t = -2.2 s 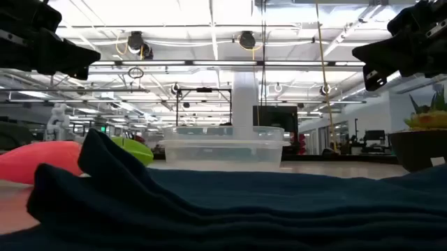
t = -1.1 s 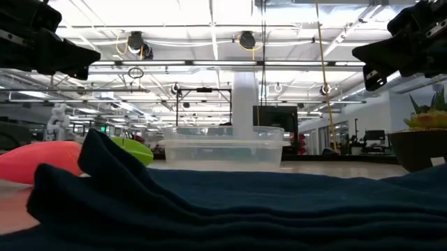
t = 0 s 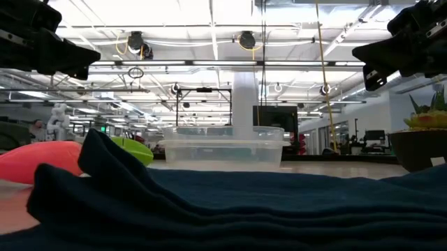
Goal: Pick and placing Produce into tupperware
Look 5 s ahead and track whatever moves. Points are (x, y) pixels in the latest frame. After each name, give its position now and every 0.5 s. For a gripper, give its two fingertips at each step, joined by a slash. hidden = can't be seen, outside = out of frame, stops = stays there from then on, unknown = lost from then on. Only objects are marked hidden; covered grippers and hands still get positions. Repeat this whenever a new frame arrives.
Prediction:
robot's left gripper: (99, 56)/(97, 55) (99, 56)/(97, 55) (99, 56)/(97, 55) (99, 56)/(97, 55) (100, 48)/(98, 47) (104, 41)/(103, 39) (109, 42)/(107, 40) (112, 46)/(111, 45) stops
robot's right gripper: (354, 59)/(354, 59) (354, 59)/(354, 59) (354, 59)/(354, 59) (354, 59)/(354, 59) (354, 58)/(354, 58) (354, 57)/(354, 57) (353, 47)/(353, 47) (325, 58)/(325, 58) (294, 75)/(294, 75) (277, 79)/(277, 79) (261, 82)/(261, 82)

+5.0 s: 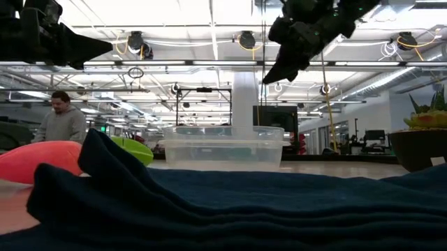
robot's right gripper: (261, 82)/(261, 82) (259, 94)/(259, 94) (251, 91)/(250, 92) (232, 98)/(231, 100) (240, 97)/(238, 98) (258, 125)/(250, 125) (259, 138)/(238, 135) (256, 144)/(234, 138) (251, 149)/(227, 142) (248, 161)/(226, 151) (247, 163)/(225, 153)

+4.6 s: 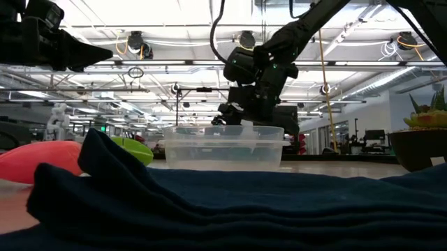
dark green toy pepper: (240, 153) (240, 153) (240, 153) (240, 146) (242, 108) (244, 70) (241, 41) (220, 59) (213, 107) (206, 122) (203, 138)
robot's right gripper: (247, 162)/(225, 152) (246, 166)/(224, 156) (242, 168)/(224, 159) (241, 167)/(228, 161) (240, 135)/(229, 128) (231, 47)/(224, 48) (239, 30)/(231, 37) (210, 53)/(202, 59) (205, 109)/(194, 113) (197, 130)/(185, 131) (194, 150)/(184, 151)

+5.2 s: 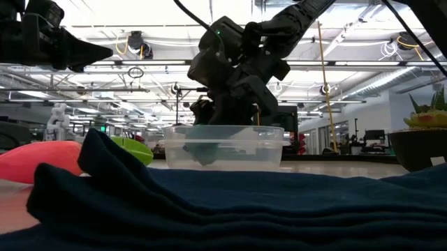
robot's left gripper: (112, 53)/(112, 52) (112, 54)/(112, 53) (112, 54)/(112, 53) (112, 55)/(112, 54) (112, 55)/(112, 54) (112, 55)/(112, 55) (112, 55)/(112, 55) (113, 53)/(112, 53) (113, 51)/(112, 50) (113, 52)/(112, 51) (112, 64)/(111, 63)
robot's right gripper: (193, 151)/(183, 151) (195, 154)/(184, 154) (193, 148)/(182, 149) (192, 114)/(181, 115) (192, 89)/(190, 90) (208, 21)/(208, 21) outside (311, 17)/(311, 17) (325, 59)/(325, 59) (332, 53)/(332, 53) (338, 49)/(338, 49)

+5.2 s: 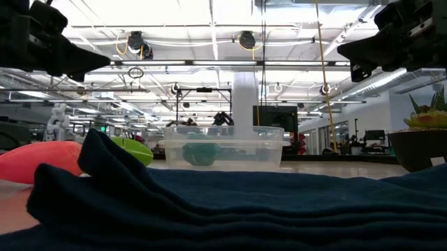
robot's left gripper: (110, 61)/(109, 61) (114, 60)/(113, 59) (130, 42)/(129, 40) (141, 46)/(140, 44) (143, 67)/(143, 66) (126, 79)/(126, 78) (119, 86)/(115, 70) (120, 113)/(114, 88) (123, 142)/(117, 134) (134, 146)/(132, 140) (132, 156)/(131, 150)

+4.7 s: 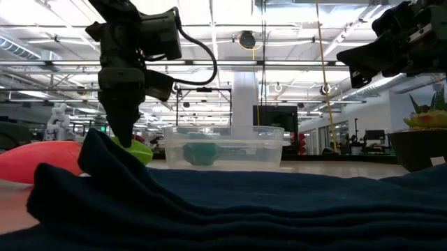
lime green star fruit: (126, 152) (125, 153) (125, 153) (125, 153) (125, 153) (125, 153) (126, 153) (132, 152) (135, 153) stops
robot's left gripper: (129, 153)/(128, 148) (132, 155)/(131, 150) (142, 153)/(120, 154) (146, 152)/(121, 152) (137, 161)/(111, 166) (137, 166)/(111, 172) (134, 167)/(119, 170) (142, 152)/(126, 153) (143, 145)/(132, 145) (148, 146)/(127, 145) (148, 155)/(129, 158)

